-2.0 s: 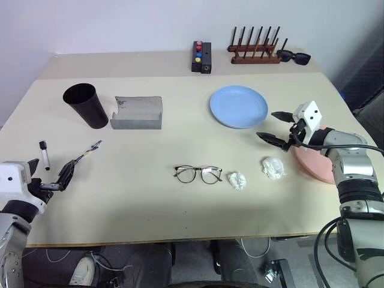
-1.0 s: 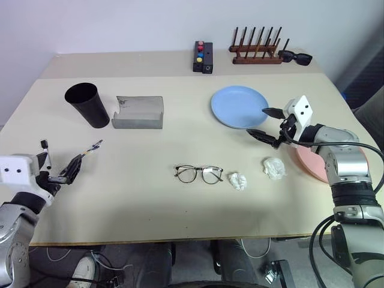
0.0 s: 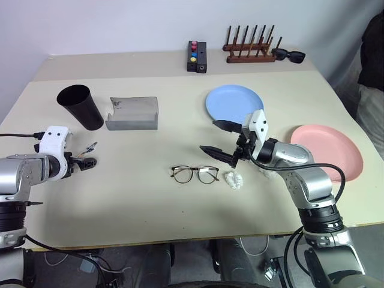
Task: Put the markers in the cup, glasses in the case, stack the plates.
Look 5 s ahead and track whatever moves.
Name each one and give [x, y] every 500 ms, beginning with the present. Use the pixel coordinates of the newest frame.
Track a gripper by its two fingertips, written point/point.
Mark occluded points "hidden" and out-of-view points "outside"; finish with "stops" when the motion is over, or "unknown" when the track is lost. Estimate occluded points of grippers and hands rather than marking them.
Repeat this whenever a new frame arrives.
pen with orange band: [80, 156] [82, 158] [62, 79] [55, 64] [65, 80] [76, 98] hidden [76, 112] [76, 112] hidden hidden
white marker with black cap: hidden hidden hidden [40, 157] [40, 157] [40, 157] [40, 157] [40, 157] [45, 159] [49, 134] [54, 94]
left gripper: [97, 162]/[71, 153] [85, 159]/[81, 157] [66, 81]/[61, 81] [59, 66]/[54, 66] [68, 71]/[55, 73] [68, 71]/[43, 75] [53, 92]/[28, 95] [49, 157]/[24, 152] [44, 163]/[37, 159] [49, 140]/[45, 137] [58, 102]/[53, 101]
right gripper: [199, 146]/[212, 122] [193, 146]/[206, 122] [176, 144]/[189, 118] [162, 140]/[178, 115] [159, 139]/[176, 114] [159, 139]/[175, 114] [157, 141]/[173, 116] [155, 143]/[170, 118] [155, 142]/[171, 118] [156, 140]/[172, 116] [158, 136]/[175, 112]

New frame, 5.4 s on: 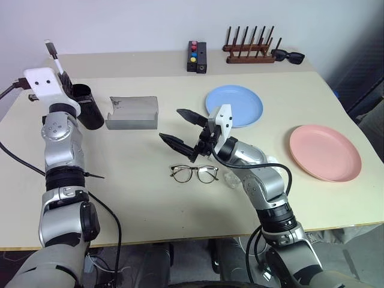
white marker with black cap: [57, 62] [75, 77] hidden hidden hidden hidden [45, 124] stops
black cup: [81, 107] [81, 107] [81, 107] [81, 107] [81, 107] [77, 109] [55, 120] stops
gray glasses case: [133, 114] [133, 114] [133, 114] [133, 114] [133, 114] [132, 115] [128, 121] [139, 127] [160, 139] [167, 143] [167, 143]
left gripper: [65, 71]/[59, 73] [78, 85]/[72, 83] [80, 85]/[63, 86] [83, 62]/[61, 63] [124, 109]/[103, 97] [129, 128]/[114, 115] [132, 134]/[125, 128] [142, 141]/[137, 137] [158, 154]/[153, 148] [165, 161]/[161, 154] [176, 152]/[174, 134]
right gripper: [159, 133]/[176, 110] [158, 132]/[175, 108] [157, 132]/[175, 108] [157, 132]/[175, 108] [159, 131]/[177, 107] [161, 132]/[178, 108] [166, 139]/[182, 114] [180, 145]/[193, 120] [196, 163]/[205, 135] [201, 168]/[211, 140] [206, 173]/[215, 145]

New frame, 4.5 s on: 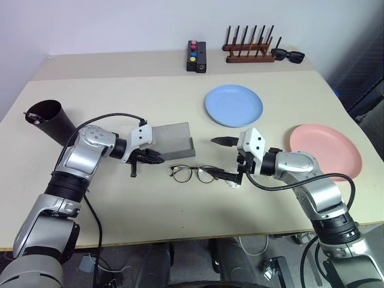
clear-lens eyeglasses: [195, 173] [195, 173] [195, 173] [195, 174] [197, 175] [190, 166] [176, 149] [167, 147] stops
left gripper: [165, 161]/[161, 154] [176, 152]/[174, 134] [193, 176]/[194, 157] [197, 182]/[198, 168] [200, 179]/[200, 174] [193, 169]/[192, 166] [179, 152]/[178, 149] [171, 149]/[169, 146] [165, 130]/[162, 125] [152, 113]/[147, 108] [149, 121]/[144, 115]
right gripper: [201, 168]/[211, 140] [206, 173]/[215, 145] [208, 175]/[219, 148] [208, 174]/[219, 147] [208, 173]/[218, 146] [221, 163]/[233, 136] [221, 163]/[233, 137] [206, 172]/[217, 145] [203, 174]/[213, 147] [200, 176]/[209, 149] [197, 175]/[206, 148]

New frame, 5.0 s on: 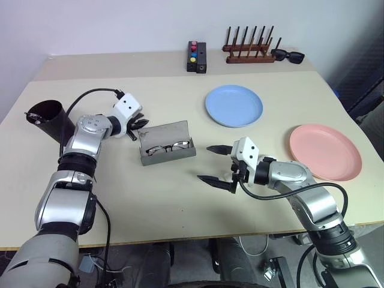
pen with orange band: [46, 125] [46, 125] [46, 125] [46, 125] [47, 125] [50, 124] [54, 123] stops
white marker with black cap: [47, 123] [47, 123] [47, 123] [47, 123] [48, 123] [51, 122] [54, 121] stops
black cup: [53, 122] [53, 122] [53, 122] [53, 122] [55, 122] [58, 122] [61, 121] stops
gray glasses case: [167, 143] [170, 151] [171, 153] [172, 155] [174, 155] [177, 155] stops
blue plate: [235, 106] [235, 106] [235, 106] [235, 106] [255, 111] [305, 122] [334, 138] [334, 151] stops
large crumpled white tissue: [269, 167] [269, 167] [269, 167] [269, 167] [270, 167] [272, 167] [274, 167] [274, 167] [273, 168] [288, 162] [324, 152]
left gripper: [149, 121]/[144, 115] [157, 134]/[154, 127] [159, 141]/[156, 133] [162, 148]/[159, 139] [172, 155]/[168, 147] [190, 157]/[186, 149] [202, 159]/[198, 151] [201, 160]/[197, 152] [200, 160]/[197, 153] [202, 160]/[198, 153] [205, 161]/[201, 153]
right gripper: [197, 175]/[206, 148] [196, 175]/[206, 148] [209, 154]/[223, 135] [222, 132]/[240, 122] [247, 130]/[260, 124] [288, 145]/[295, 140] [313, 161]/[319, 151] [287, 168]/[300, 149] [272, 169]/[280, 158] [287, 162]/[294, 157] [319, 146]/[332, 142]

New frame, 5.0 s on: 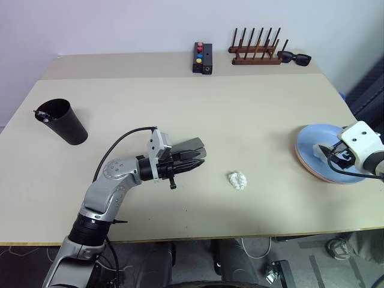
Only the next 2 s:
small crumpled white tissue: [238, 181] [246, 169] [255, 158] hidden hidden
left gripper: [205, 161]/[201, 153] [199, 165]/[196, 157] [194, 168]/[191, 160] [177, 158]/[173, 151] [149, 140]/[143, 134]
right gripper: [319, 146]/[332, 142] [290, 152]/[300, 147] [262, 157]/[268, 153] [271, 137]/[281, 127] [259, 132]/[278, 114]

